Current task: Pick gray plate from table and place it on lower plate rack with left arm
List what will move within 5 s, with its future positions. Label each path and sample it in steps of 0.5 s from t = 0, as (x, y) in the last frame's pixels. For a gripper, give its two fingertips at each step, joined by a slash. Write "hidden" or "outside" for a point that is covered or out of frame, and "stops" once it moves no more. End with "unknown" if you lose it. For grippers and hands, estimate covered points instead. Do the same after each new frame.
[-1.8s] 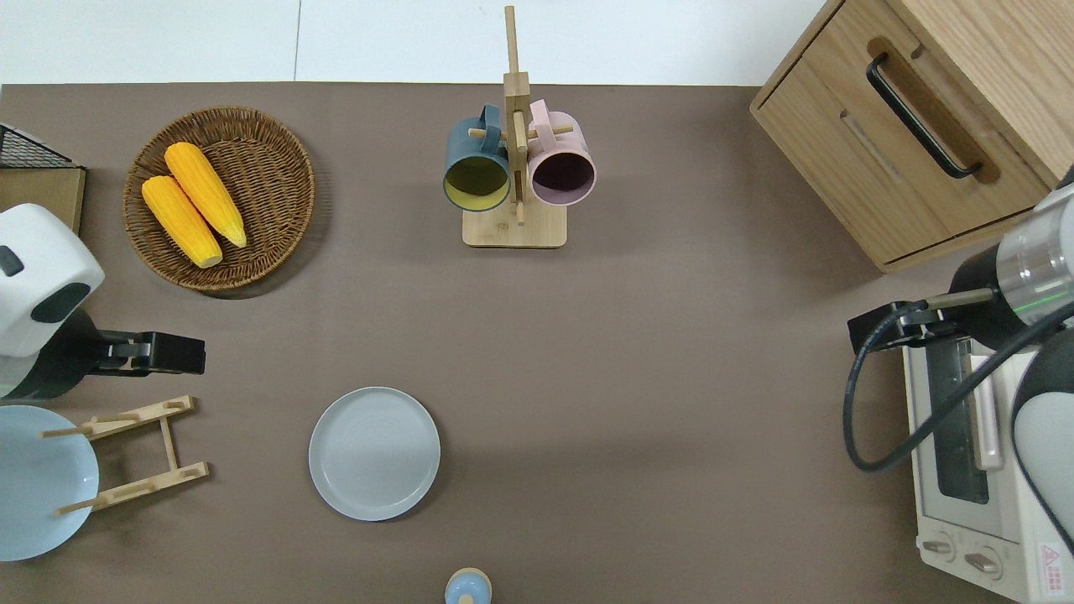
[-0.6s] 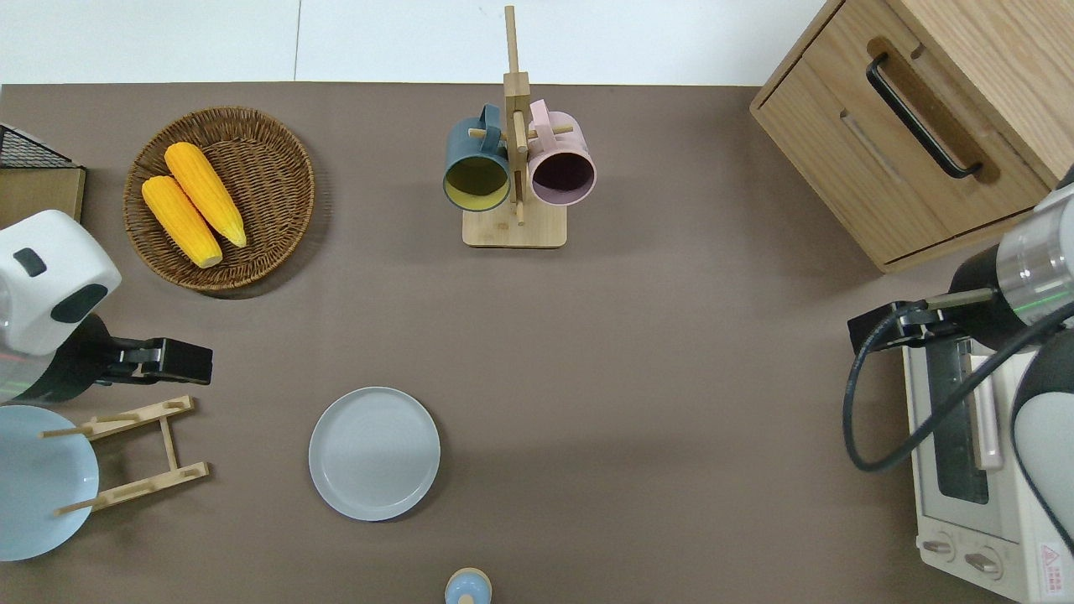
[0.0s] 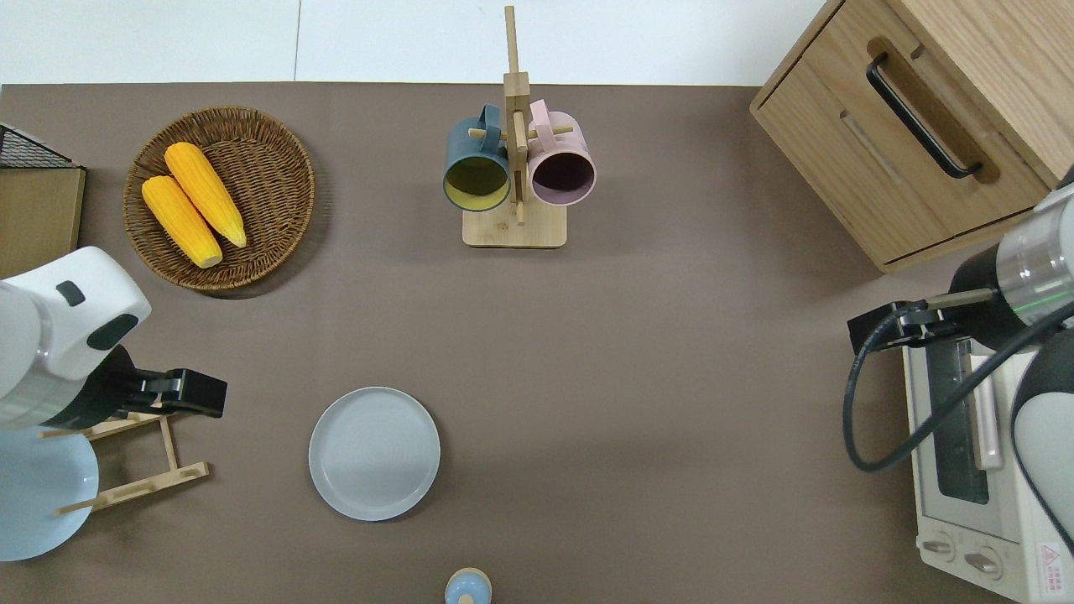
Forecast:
gray plate: (374, 453) (374, 453) (374, 453) (374, 453) (374, 453) (374, 453) (374, 453) (374, 453) (374, 452) (365, 440) (336, 419)
robot's left gripper: (224, 424)/(137, 427) (237, 457)/(156, 463) (267, 449)/(195, 455) (303, 456)/(237, 458) (329, 452)/(267, 454) (336, 458)/(276, 460) (339, 462)/(289, 463) (320, 460)/(314, 460) (318, 459)/(315, 459) (307, 444)/(304, 444) (268, 422)/(265, 422)

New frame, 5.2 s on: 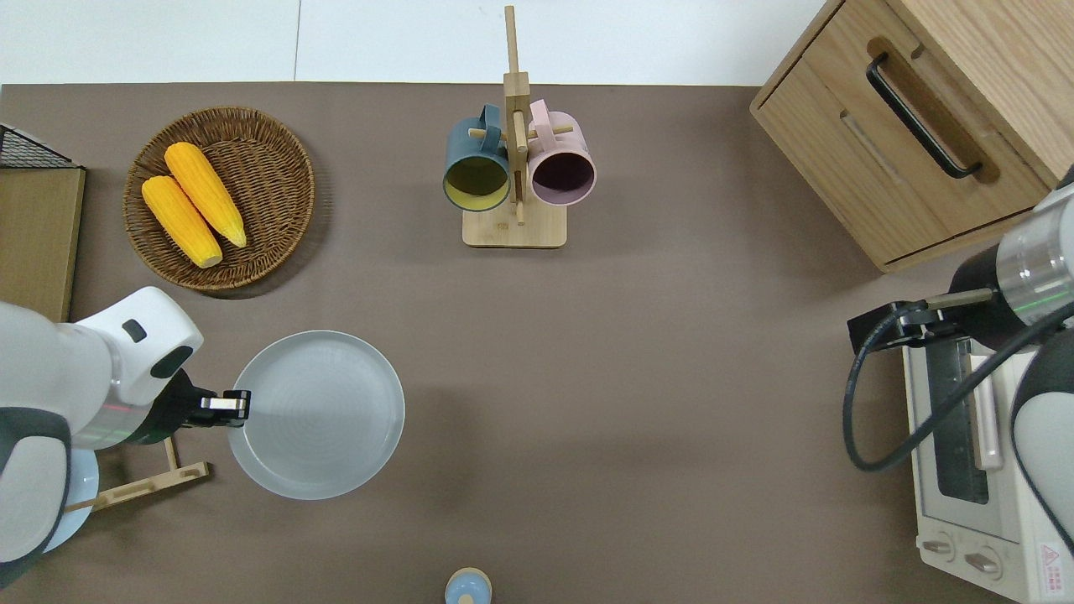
gray plate: (317, 414) (279, 418) (211, 446) (141, 461) (92, 466) (82, 468) (105, 463) (117, 454) stops
robot's left gripper: (243, 418)/(240, 418) (202, 419)/(198, 420) (135, 441)/(131, 441) (53, 456)/(48, 456) (5, 461)/outside (7, 461)/(3, 461) (39, 459)/(35, 459) (47, 454)/(25, 454) (75, 456)/(15, 454) (100, 444)/(10, 445) (129, 416)/(26, 422)

